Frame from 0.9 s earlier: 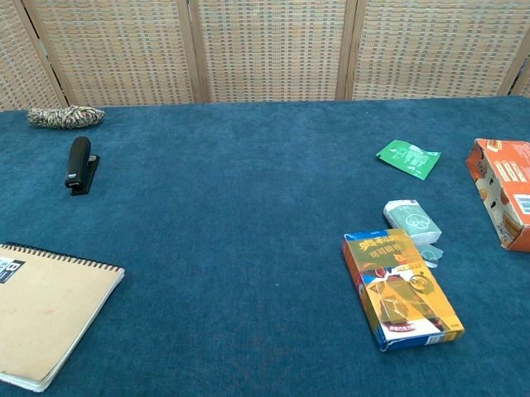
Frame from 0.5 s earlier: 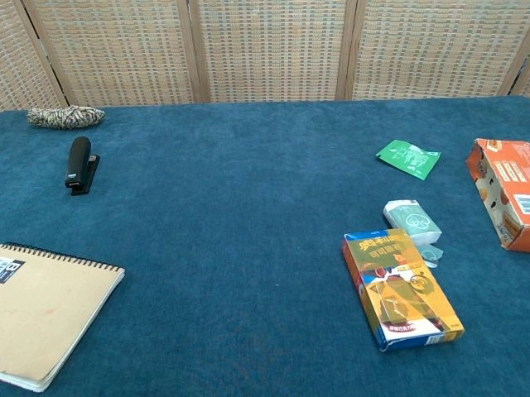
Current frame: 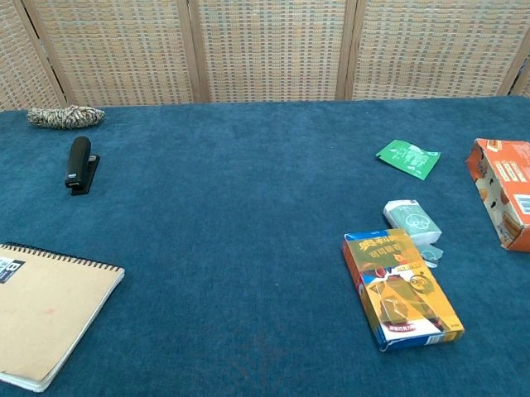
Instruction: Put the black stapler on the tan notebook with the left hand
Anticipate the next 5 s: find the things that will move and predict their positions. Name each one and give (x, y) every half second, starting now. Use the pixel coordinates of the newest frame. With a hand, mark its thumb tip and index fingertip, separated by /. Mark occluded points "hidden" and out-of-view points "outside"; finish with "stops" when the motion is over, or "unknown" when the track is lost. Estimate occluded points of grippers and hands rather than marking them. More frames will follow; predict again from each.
black stapler: (82, 165) (82, 165) (82, 165) (82, 165) (82, 165) (82, 165) (75, 168) (69, 175) (34, 218) (1, 276) (5, 296)
left robot hand: outside outside (0, 149)/(53, 108) (33, 173)/(94, 139) (44, 177)/(101, 148) (59, 182)/(97, 166) (70, 175)/(86, 158) (64, 183)/(82, 166) (30, 226)/(43, 206) (0, 283)/(5, 262) (0, 298)/(22, 268)

